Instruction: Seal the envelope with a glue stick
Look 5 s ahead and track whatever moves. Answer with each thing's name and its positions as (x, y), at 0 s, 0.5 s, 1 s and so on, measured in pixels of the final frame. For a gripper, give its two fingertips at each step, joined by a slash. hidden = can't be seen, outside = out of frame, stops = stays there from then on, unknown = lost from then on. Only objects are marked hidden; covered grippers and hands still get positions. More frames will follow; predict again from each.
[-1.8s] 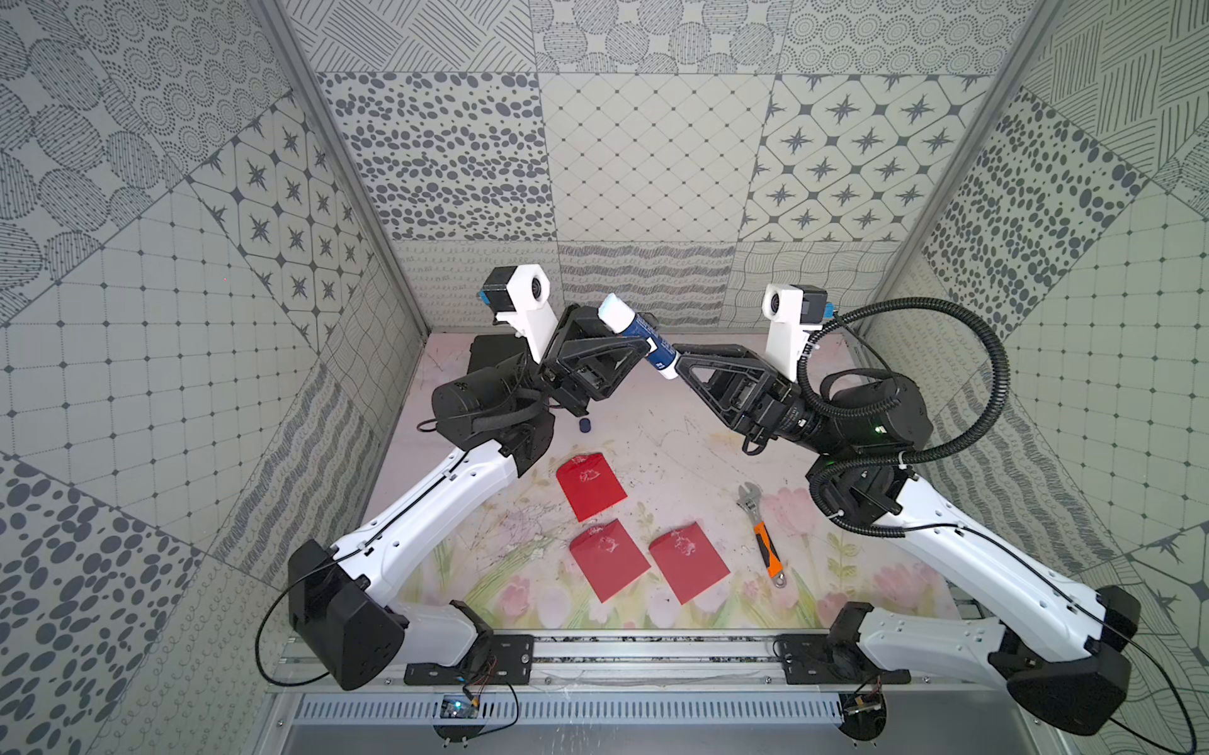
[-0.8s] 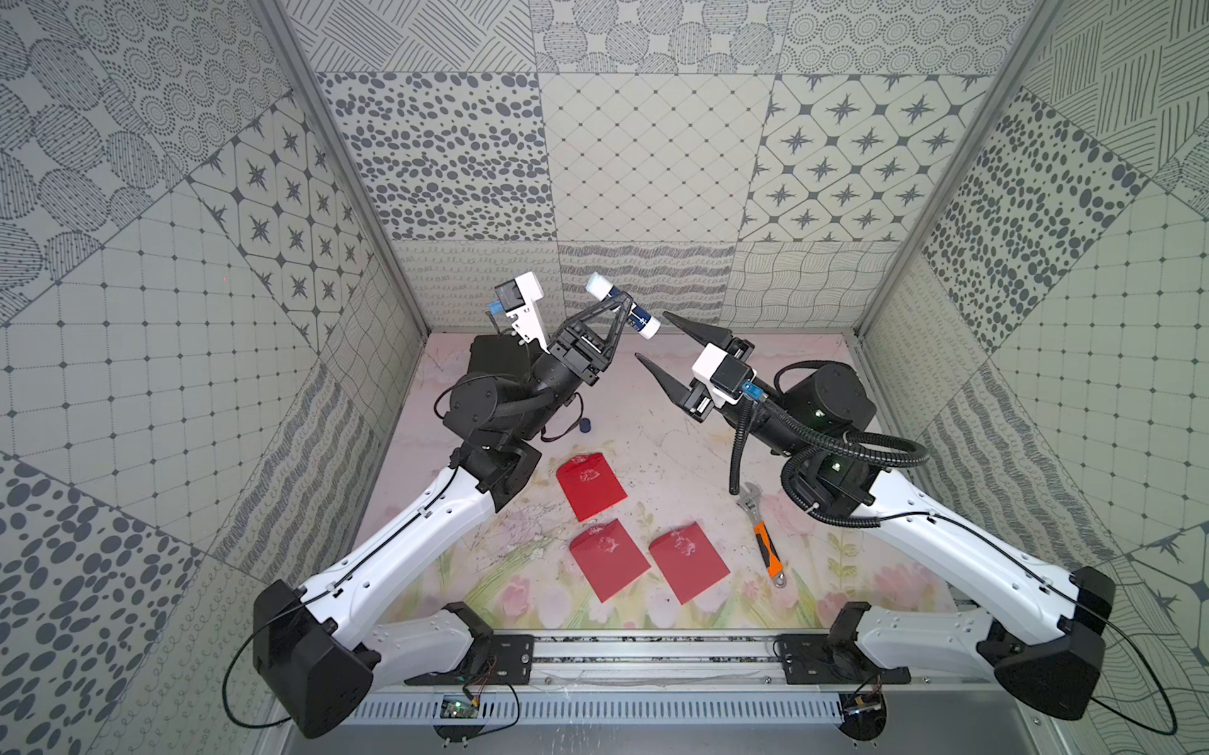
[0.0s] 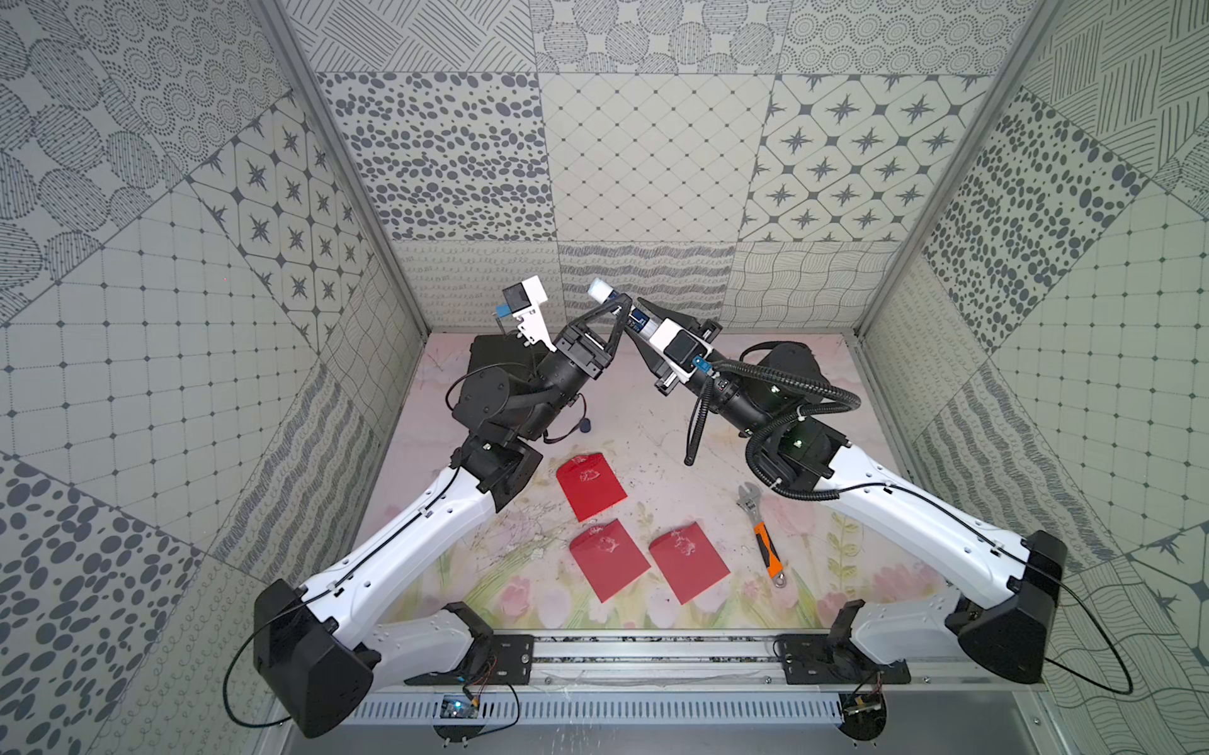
blue and white glue stick: (622, 310) (623, 310) (631, 311) (682, 349) (729, 423) (733, 438) (734, 444) (733, 444) (734, 444) (738, 453) (723, 494)
robot's left gripper: (626, 300)/(629, 298) (626, 302)/(628, 300) (624, 313)/(627, 310) (631, 363)/(641, 360) (662, 475)/(675, 476) (661, 549)/(674, 559) (649, 549)/(661, 562) (644, 534)/(658, 550) (653, 535)/(661, 544) (659, 546)/(659, 546) (675, 551)/(675, 551)
robot's right gripper: (620, 323)/(637, 302) (618, 319)/(630, 304) (624, 320)/(637, 306) (678, 359)/(690, 347) (724, 426)/(735, 421) (731, 441)/(741, 439) (731, 446)/(741, 444) (730, 446)/(740, 445) (731, 446)/(741, 444) (735, 449)/(746, 450) (715, 499)/(728, 501)

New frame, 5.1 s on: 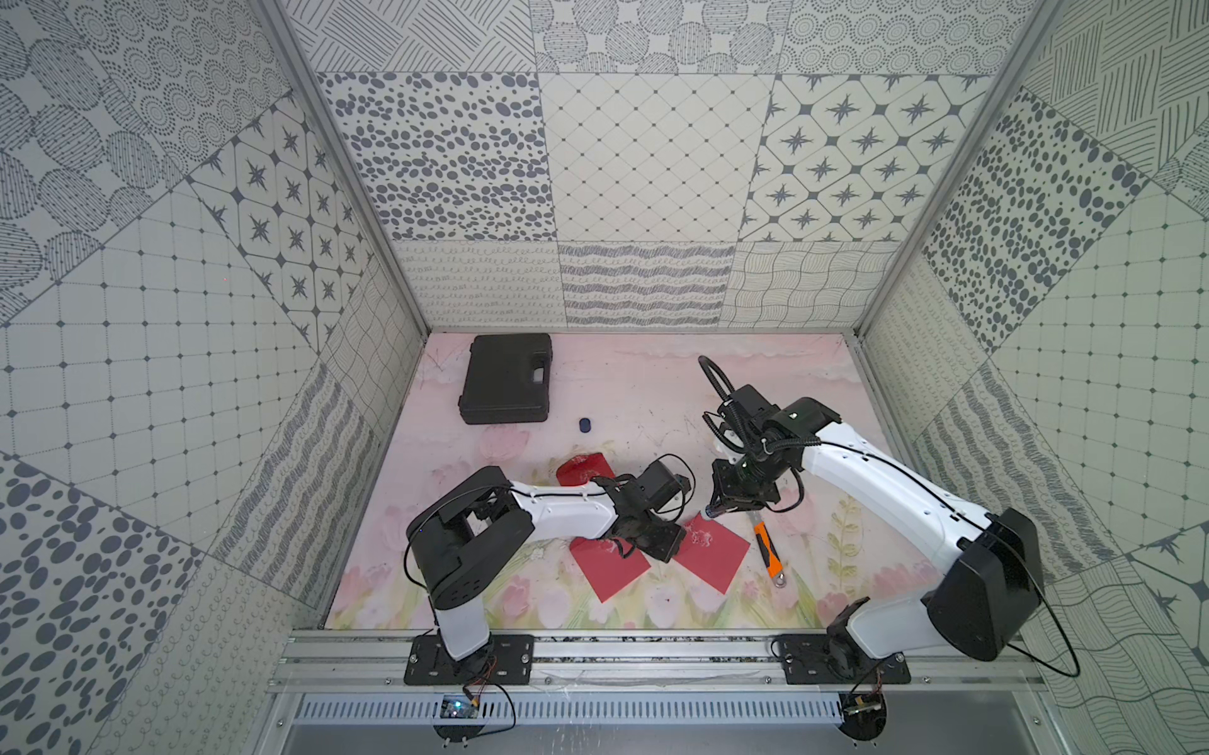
blue and white glue stick: (720, 504) (713, 523) (712, 528) (710, 528) (710, 530) hidden hidden hidden hidden hidden hidden
robot's right gripper: (712, 509)/(725, 510) (706, 530)/(719, 530) (704, 533)/(716, 533) (705, 524)/(717, 523) (705, 536)/(717, 534) (705, 527)/(717, 526) (703, 535)/(715, 532) (706, 529)/(719, 527) (701, 532)/(713, 529) (712, 534)/(724, 532) (705, 544)/(717, 541)

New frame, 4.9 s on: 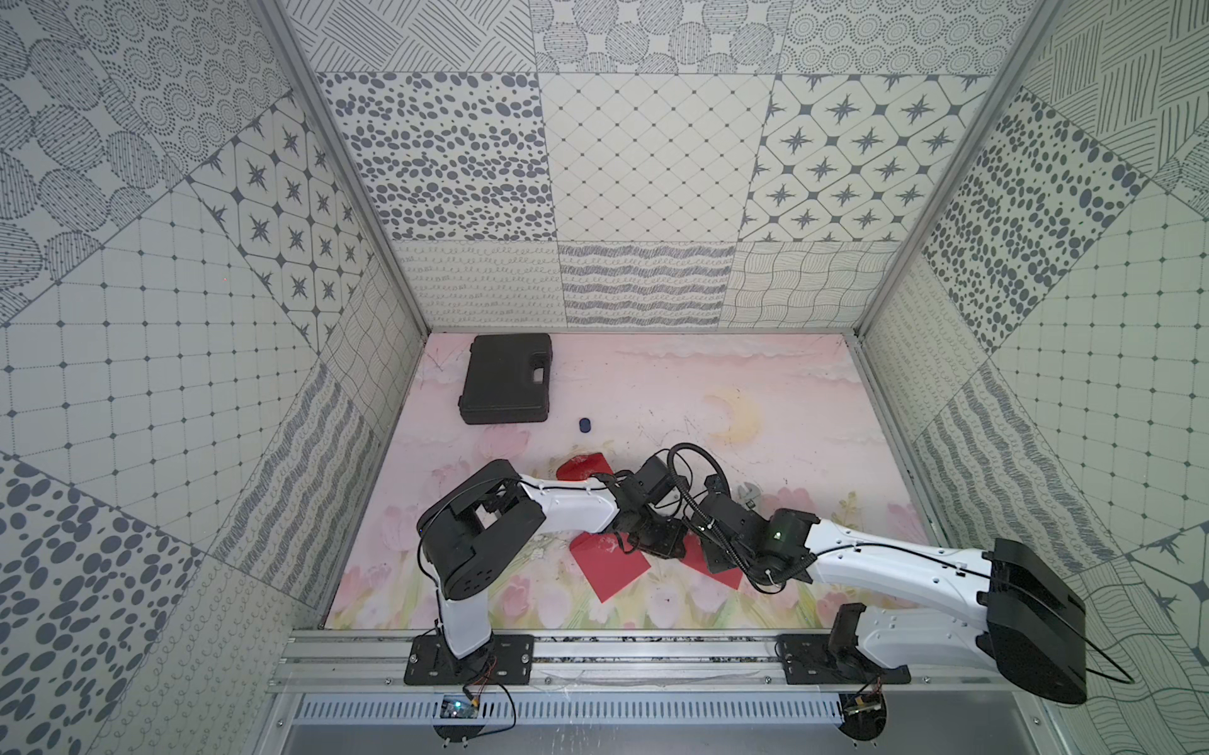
blue and white glue stick: hidden hidden hidden hidden hidden (756, 496) (756, 496) (763, 491) (773, 487) stops
robot's left gripper: (683, 555)/(684, 556) (683, 555)/(684, 556) (670, 554)/(670, 555) (656, 543)/(676, 550) (671, 535)/(690, 540) (681, 546)/(700, 550) (685, 546)/(690, 547) (685, 548)/(686, 548) (683, 551)/(684, 551) (681, 545)/(683, 546) (677, 532)/(680, 533)
robot's right gripper: (707, 544)/(719, 540) (712, 537)/(724, 534) (747, 500)/(760, 501) (749, 493)/(762, 494) (752, 492)/(764, 493) (752, 492)/(764, 493) (751, 492)/(764, 493) (760, 488)/(773, 488) (769, 483)/(783, 483) stops

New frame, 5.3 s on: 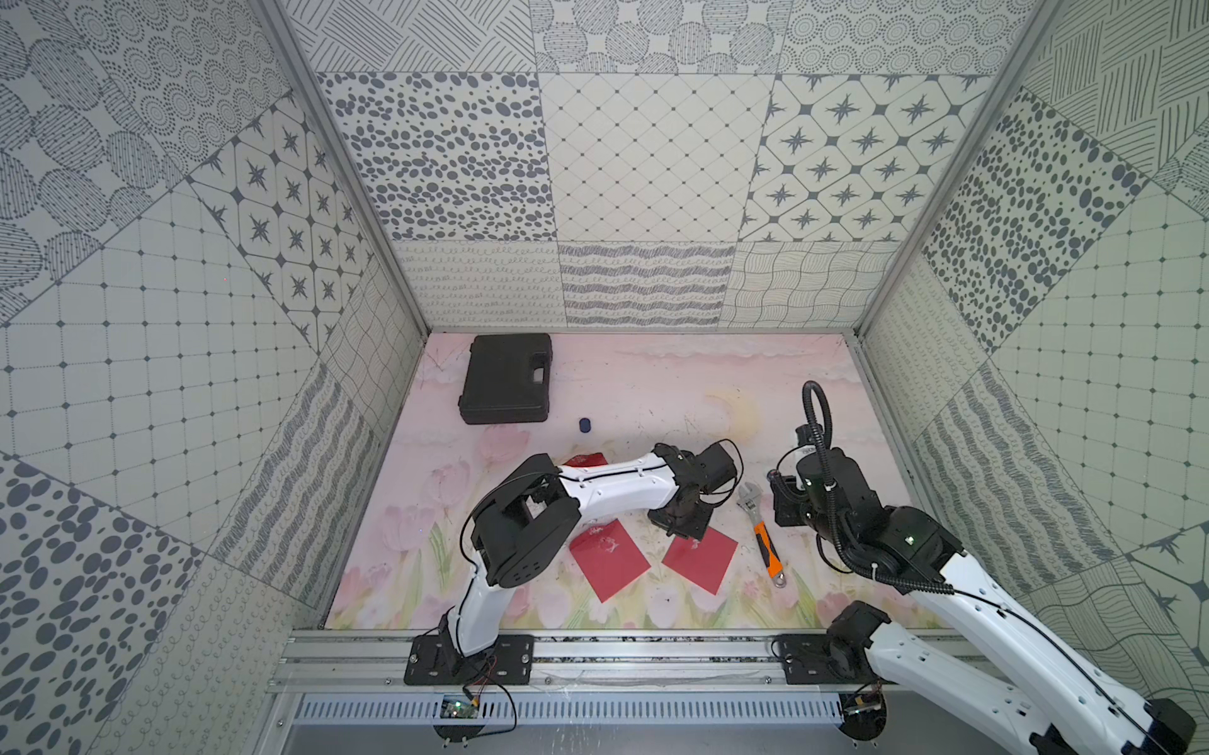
blue and white glue stick: (778, 485) (778, 485) (778, 485) (778, 485) (780, 482) (779, 478) (777, 474) (774, 471) (767, 469) stops
red envelope: (701, 555) (701, 555) (701, 555) (701, 555) (695, 556) (706, 562) (723, 568) (733, 572) stops
robot's left gripper: (684, 529)/(687, 531) (685, 535)/(690, 537) (684, 537)/(690, 540) (679, 538)/(686, 542) (666, 527)/(678, 533) (664, 539)/(678, 543) (708, 551)/(720, 553) (687, 538)/(701, 541) (595, 546)/(616, 551) (554, 548)/(577, 550) (565, 549)/(578, 551)

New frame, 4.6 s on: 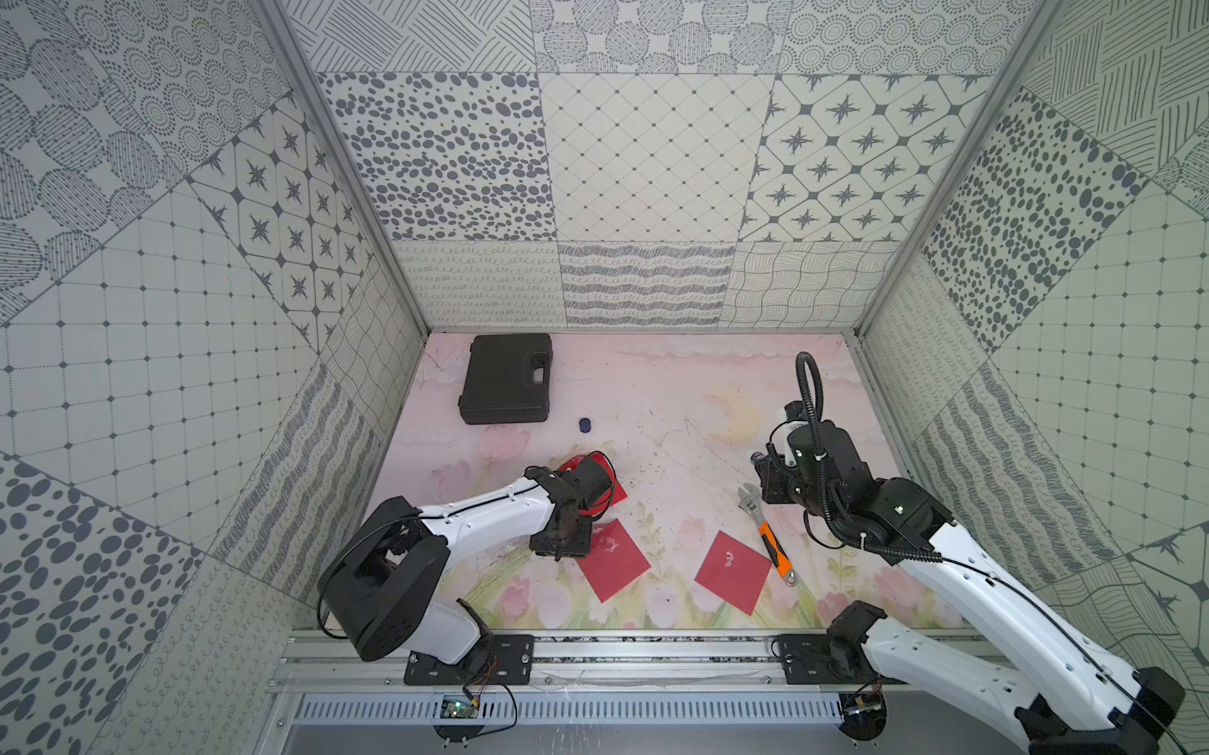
blue and white glue stick: (763, 466) (763, 465) (763, 464) (761, 464) (757, 463) (726, 471) (688, 492) (676, 503) stops
red envelope: (608, 559) (614, 560) (623, 561) (637, 561) (638, 543) (651, 533) (674, 526) (684, 523) stops
robot's left gripper: (555, 548)/(576, 549) (567, 550)/(578, 551) (591, 552)/(600, 553) (596, 547)/(611, 551) (603, 547)/(606, 549) (619, 549)/(619, 549) (650, 538)/(651, 538) stops
robot's right gripper: (758, 463)/(771, 463) (758, 463)/(772, 463) (757, 462)/(771, 462) (756, 461)/(769, 461) (756, 461)/(769, 461) (719, 467)/(731, 467) (671, 499)/(683, 498) (670, 507)/(682, 506) stops

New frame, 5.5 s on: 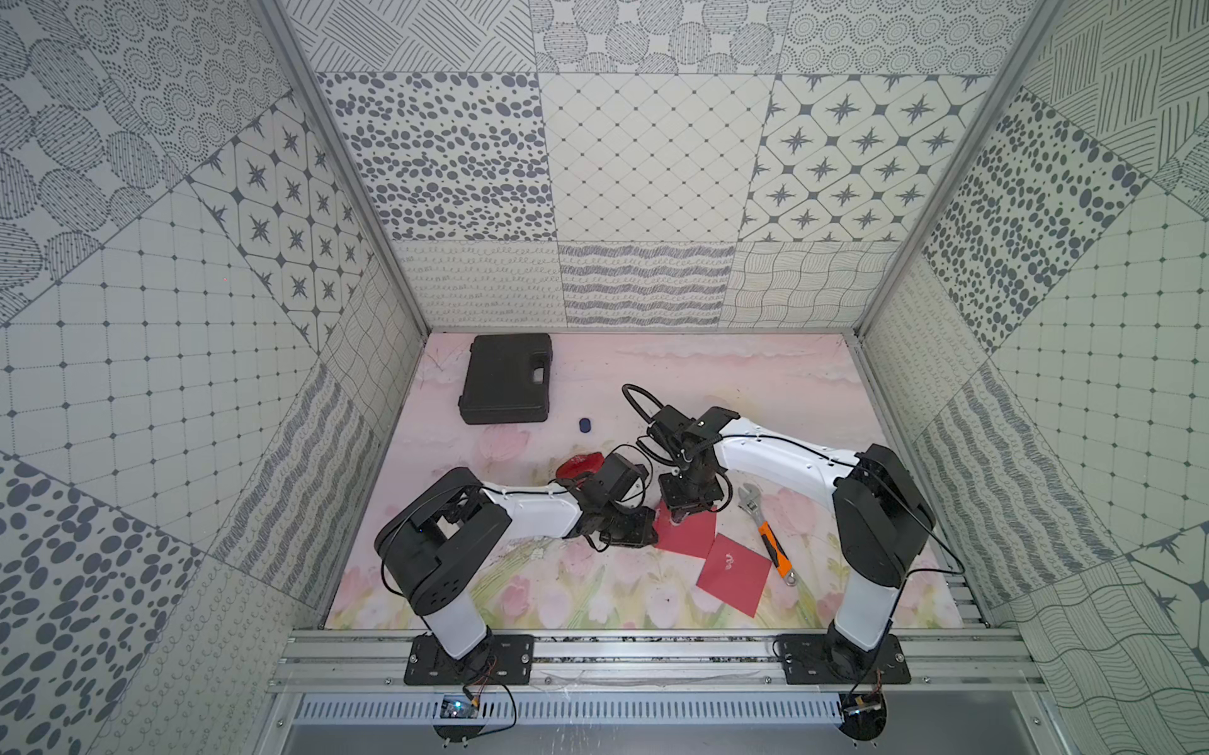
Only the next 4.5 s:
blue and white glue stick: (678, 506) (678, 506) (678, 506) (678, 506) (678, 506) (678, 506) (678, 506) (682, 506) (697, 481) (707, 464)
robot's left gripper: (656, 540)/(656, 541) (656, 540)/(657, 540) (656, 540)/(657, 540) (656, 540)/(657, 540) (656, 540)/(657, 540) (656, 540)/(657, 540) (656, 540)/(657, 540) (656, 540)/(656, 540) (652, 542)/(653, 542) (628, 534)/(640, 536)
robot's right gripper: (676, 514)/(688, 512) (670, 517)/(682, 515) (671, 516)/(683, 515) (673, 515)/(685, 513) (674, 513)/(686, 512) (679, 510)/(690, 508) (678, 509)/(690, 507) (676, 508)/(688, 508) (695, 467)/(704, 473) (701, 466)/(709, 472)

